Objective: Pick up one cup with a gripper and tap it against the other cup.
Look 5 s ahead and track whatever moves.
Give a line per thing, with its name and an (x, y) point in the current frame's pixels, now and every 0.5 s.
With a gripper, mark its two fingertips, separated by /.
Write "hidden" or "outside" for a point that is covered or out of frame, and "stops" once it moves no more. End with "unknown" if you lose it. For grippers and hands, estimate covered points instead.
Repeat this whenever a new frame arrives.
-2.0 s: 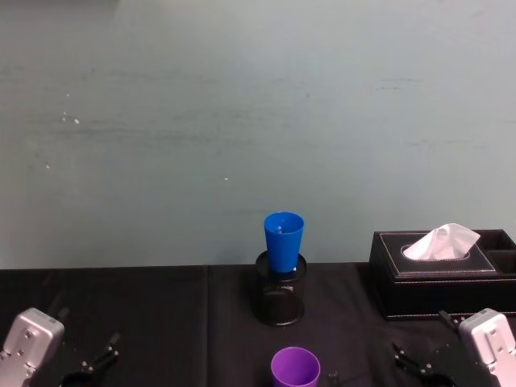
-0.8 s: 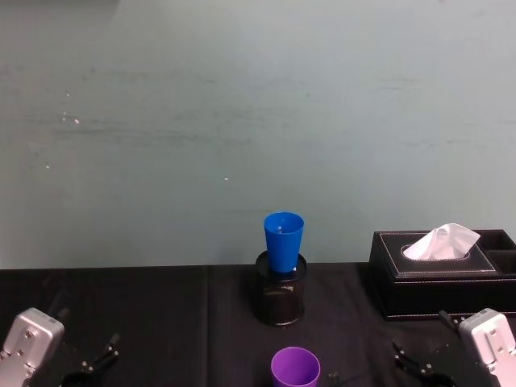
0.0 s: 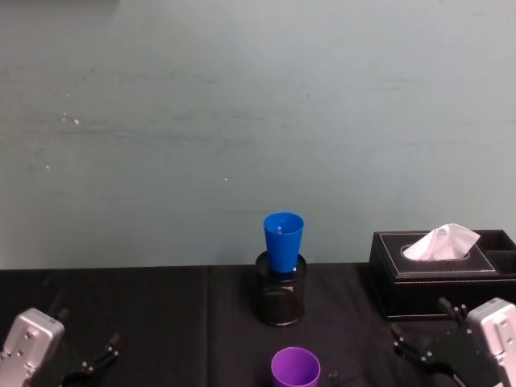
purple plastic cup: (295, 378) (295, 378) (295, 378) (295, 378) (295, 378) (295, 378) (295, 378) (294, 379) (294, 379) (294, 375) (296, 355)
robot's right gripper: (394, 328)/(439, 302) (371, 354)/(411, 322) outside/(363, 367) outside/(336, 366) outside/(314, 358) outside/(299, 355) outside/(293, 351) outside/(292, 353) (269, 385)/(290, 355) (271, 380)/(292, 350) (270, 360)/(291, 330)

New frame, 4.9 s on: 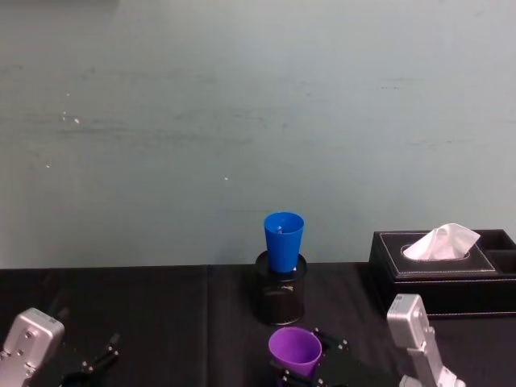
purple plastic cup: (295, 361) (301, 330) (302, 314) stops
robot's right gripper: (270, 365)/(291, 335) (275, 329)/(296, 300) (276, 312)/(296, 285) stops

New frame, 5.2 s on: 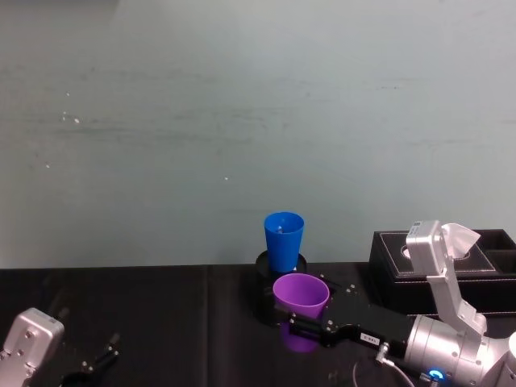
purple plastic cup: (301, 310) (300, 313) (297, 301) (294, 284) (296, 273) (295, 265) (294, 258) (293, 253) (292, 248) stops
robot's right gripper: (274, 310)/(295, 282) (274, 312)/(294, 284) (272, 297)/(293, 273) (272, 276)/(295, 257) (271, 266)/(294, 249) (270, 256)/(293, 238) (271, 248)/(295, 233) (270, 245)/(294, 230) (269, 238)/(293, 224) stops

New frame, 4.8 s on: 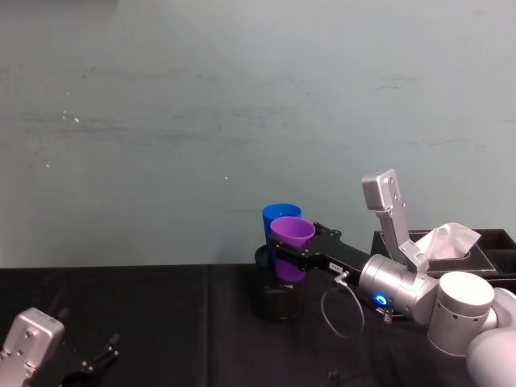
purple plastic cup: (292, 248) (292, 248) (292, 248) (292, 248) (292, 248) (292, 248) (292, 248) (292, 248) (292, 254) (293, 275) (307, 309)
robot's right gripper: (269, 239)/(293, 225) (269, 239)/(293, 225) (269, 239)/(293, 225) (269, 239)/(293, 225) (269, 239)/(293, 225) (269, 239)/(293, 225) (269, 239)/(293, 225) (269, 239)/(293, 225) (269, 242)/(293, 227) (269, 266)/(293, 249) (282, 303)/(305, 281)

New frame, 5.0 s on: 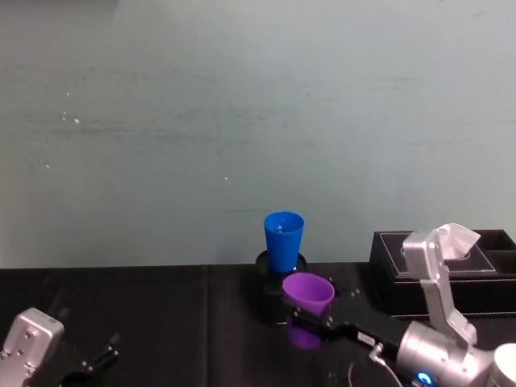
purple plastic cup: (307, 309) (314, 349) (312, 363) (310, 372) (309, 375) (309, 376) stops
robot's right gripper: (282, 303)/(305, 281) (289, 348)/(310, 321) (289, 369)/(308, 340) (287, 375)/(305, 347) (286, 379)/(304, 351) (285, 381)/(306, 349) (284, 384)/(308, 347) (290, 360)/(318, 322) (332, 304)/(371, 283) (358, 317)/(402, 306) (357, 318)/(401, 307)

